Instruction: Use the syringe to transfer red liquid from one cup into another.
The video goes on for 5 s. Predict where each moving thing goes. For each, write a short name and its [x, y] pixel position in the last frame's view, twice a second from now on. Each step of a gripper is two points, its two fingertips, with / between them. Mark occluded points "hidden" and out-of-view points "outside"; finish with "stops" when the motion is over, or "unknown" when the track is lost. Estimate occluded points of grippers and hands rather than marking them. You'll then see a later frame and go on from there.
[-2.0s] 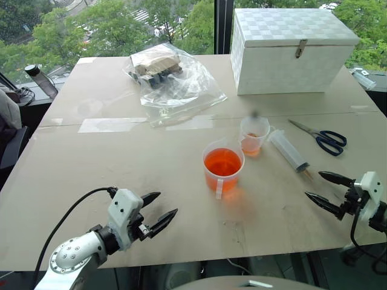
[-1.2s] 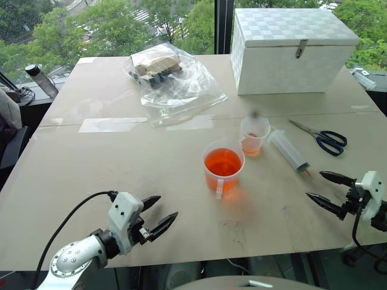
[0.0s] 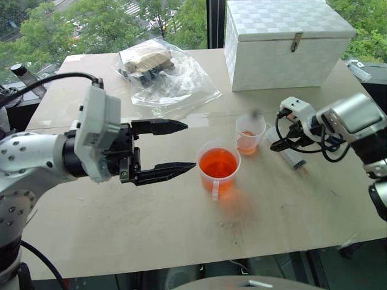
clear plastic syringe: [287, 151] [290, 148] [287, 128] [253, 88] [224, 121] [216, 128] [215, 127] [218, 125] [221, 125] [224, 118] [227, 106]
left gripper: [188, 126]/[197, 164] [189, 128]/[200, 162] [188, 102]/[201, 134] [183, 33]/[200, 63] [192, 39]/[205, 71] [203, 68]/[213, 100] [212, 85]/[218, 106] [219, 90]/[222, 98] [225, 85]/[228, 92] [220, 65]/[226, 76] [206, 28]/[218, 47]
right gripper: [284, 137]/[270, 149] [282, 132]/[271, 140] [281, 111]/[269, 120] [257, 66]/[239, 76] [227, 103]/[209, 116] [217, 114]/[201, 130] [216, 113]/[200, 128] [219, 111]/[203, 125] [222, 113]/[206, 126] [226, 108]/[209, 121] [230, 97]/[212, 109]

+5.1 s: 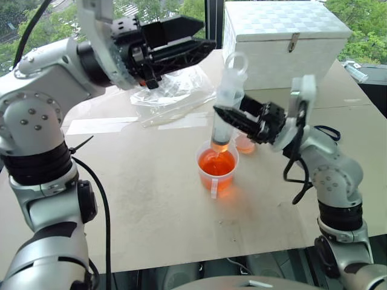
clear plastic syringe: [228, 104] [248, 87] [265, 82] [262, 86] [262, 88] [259, 85] [263, 79] [271, 68] [271, 64] [225, 56] [159, 68]
left gripper: [204, 24]/[216, 43] [226, 12]/[238, 31] [256, 8]/[267, 25] [277, 38]/[282, 49] [278, 45]/[283, 52] [275, 45]/[279, 53] [273, 43]/[280, 55] [267, 52]/[276, 71] [265, 76]/[275, 92] [229, 74]/[239, 86] [167, 84]/[177, 93]
right gripper: [231, 95]/[213, 107] [252, 77]/[234, 87] [270, 71]/[253, 79] [266, 73]/[250, 83] [267, 75]/[250, 84] [264, 70]/[249, 79] [270, 61]/[253, 68] [279, 50]/[261, 56] [279, 47]/[260, 54] [287, 64]/[270, 75] [298, 97]/[285, 115]

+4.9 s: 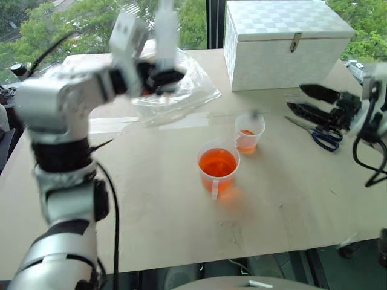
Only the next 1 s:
clear plastic syringe: [166, 45] [130, 157] [140, 164]
left gripper: [175, 65]/[184, 74] [135, 163]/[146, 168] [130, 156]/[157, 165]
right gripper: [299, 86]/[286, 103] [291, 140]/[283, 162] [305, 163]/[290, 182]

